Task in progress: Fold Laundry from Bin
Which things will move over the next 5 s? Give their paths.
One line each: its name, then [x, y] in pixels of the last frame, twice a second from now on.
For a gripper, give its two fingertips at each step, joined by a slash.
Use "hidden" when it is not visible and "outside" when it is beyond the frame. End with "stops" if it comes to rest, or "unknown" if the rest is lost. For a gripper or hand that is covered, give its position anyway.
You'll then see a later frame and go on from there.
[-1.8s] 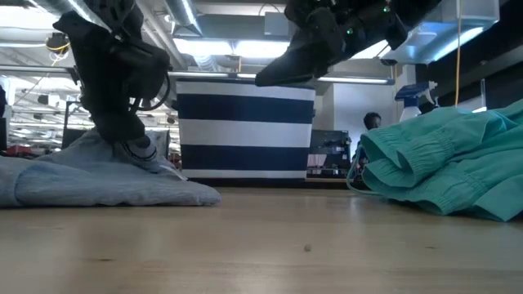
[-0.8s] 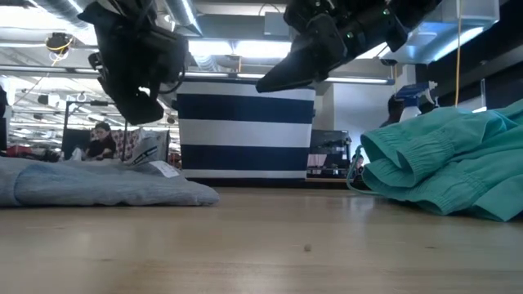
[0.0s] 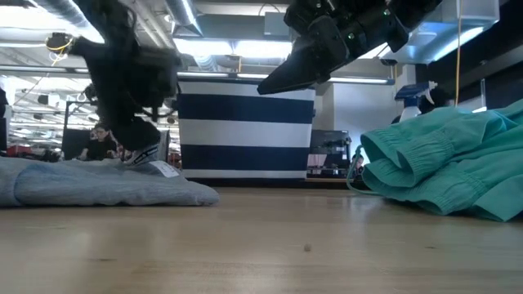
robot's left gripper: [125, 140]/[132, 149] [145, 141]/[152, 148] [158, 121]/[164, 124] [142, 162]/[148, 168] [156, 139]/[162, 144] [141, 114]/[137, 113] [54, 131]/[39, 127] [1, 160]/outside outside outside outside
robot's right gripper: [257, 81]/[256, 84] [257, 81]/[257, 85] [257, 81]/[257, 85] [257, 81]/[257, 84] [259, 84]/[258, 87] [257, 67]/[251, 68] [216, 95]/[212, 94] [180, 163]/[179, 160] [201, 189]/[201, 189] [172, 154]/[172, 154] [200, 203]/[200, 203]

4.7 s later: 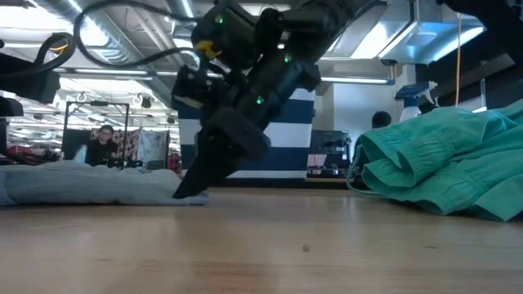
gray t-shirt: [90, 185] [96, 186] [99, 186] [102, 188] [104, 191] [91, 210] [87, 214] [87, 214] [87, 214] [87, 214] [92, 211]
robot's left gripper: outside outside outside [89, 128]/[82, 132] [78, 197]/[69, 203] outside [81, 97]/[71, 94] [145, 131]/[143, 128] [139, 158]/[138, 157] [129, 188]/[125, 191] [130, 187]/[127, 190]
robot's right gripper: [175, 183]/[175, 183] [220, 212]/[220, 212] [221, 210]/[221, 210] [211, 157]/[211, 157] [220, 159]/[220, 159] [216, 155]/[216, 155] [218, 140]/[218, 140] [210, 156]/[217, 163] [192, 166]/[211, 177] [175, 169]/[194, 179] [189, 181]/[190, 182]

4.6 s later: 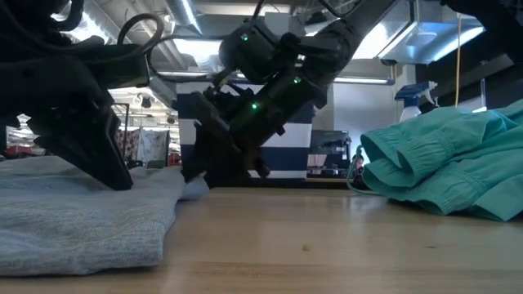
gray t-shirt: [87, 214] [93, 211] [100, 207] [103, 206] stops
navy and white striped fabric bin: [244, 131] [244, 131] [244, 131] [244, 131] [244, 131] [244, 131] [244, 131] [244, 131] [238, 127] [231, 121] [224, 115]
robot's left gripper: [129, 187]/[126, 190] [130, 187]/[127, 190] [122, 189]/[116, 192] [107, 197]/[99, 199] [146, 156]/[144, 157] [152, 86]/[154, 86] [193, 70]/[197, 72] [203, 51]/[209, 54] [208, 92]/[212, 97] [194, 75]/[194, 75] [176, 61]/[176, 61]
robot's right gripper: [178, 171]/[195, 179] [187, 180]/[188, 180] [181, 147]/[181, 147] [199, 140]/[199, 139] [222, 151]/[223, 146] [230, 105]/[232, 102] [248, 95]/[252, 92] [270, 78]/[275, 73] [283, 90]/[284, 88] [283, 74]/[283, 74] [287, 62]/[286, 62]

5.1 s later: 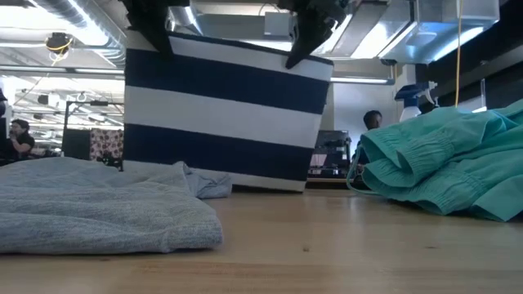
navy and white striped fabric bin: [222, 114] [217, 116] [212, 118] stops
robot's left gripper: [173, 60]/[173, 60] [159, 65]/[157, 63] [169, 4]/outside [111, 44]/[74, 28] outside outside outside outside outside [36, 207]/outside outside
robot's right gripper: [286, 61]/[286, 61] [287, 61]/[285, 61] [292, 32]/[289, 31] [290, 10]/[286, 12] outside outside outside/[277, 8] [278, 1]/[276, 9] outside/[273, 6] outside/[273, 6] outside/[266, 12]

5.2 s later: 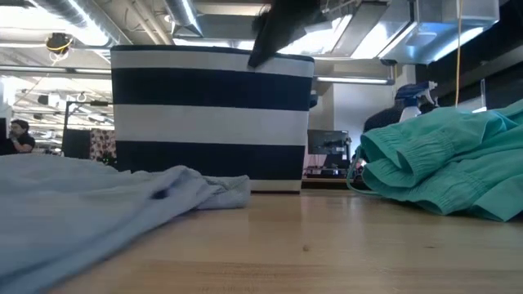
gray t-shirt: [88, 208] [91, 200] [90, 199] [88, 199] [87, 198] [87, 198] [78, 195] [64, 191] [81, 166] [143, 109] [206, 52]
robot's right gripper: [262, 33]/[253, 51] [173, 146]/[182, 163] [178, 171]/[183, 188] [192, 205]/[170, 195] [207, 147]/[196, 143] [147, 128]/[136, 118] [162, 209]/[155, 157] [144, 198]/[141, 170] [149, 203]/[147, 196] [193, 66]/[193, 66] outside

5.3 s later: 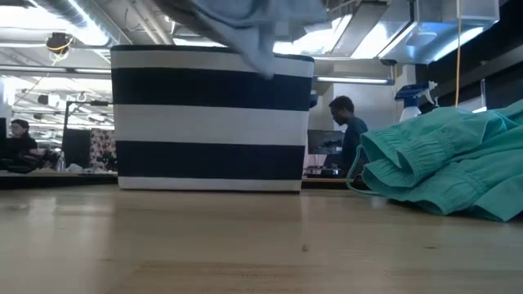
gray t-shirt: [244, 18] [241, 25] [241, 36] [243, 58] [239, 75] hidden hidden hidden hidden hidden hidden
navy and white striped fabric bin: [212, 118] [212, 118] [212, 118] [212, 118] [212, 118] [212, 118] [212, 118] [207, 119] [187, 121] stops
robot's left gripper: outside outside outside [208, 31]/[208, 31] [200, 56]/[200, 56] [205, 70]/[205, 70] [199, 76]/[199, 76] [186, 102]/[186, 102] [193, 107]/[193, 107] [192, 63]/[192, 63] [188, 75]/[188, 76]
robot's right gripper: outside outside outside [280, 16]/[280, 16] [271, 42]/[271, 42] [275, 55]/[275, 55] [282, 65]/[282, 65] [279, 77]/[279, 77] [273, 82]/[273, 82] [269, 56]/[269, 56] [268, 62]/[268, 62]

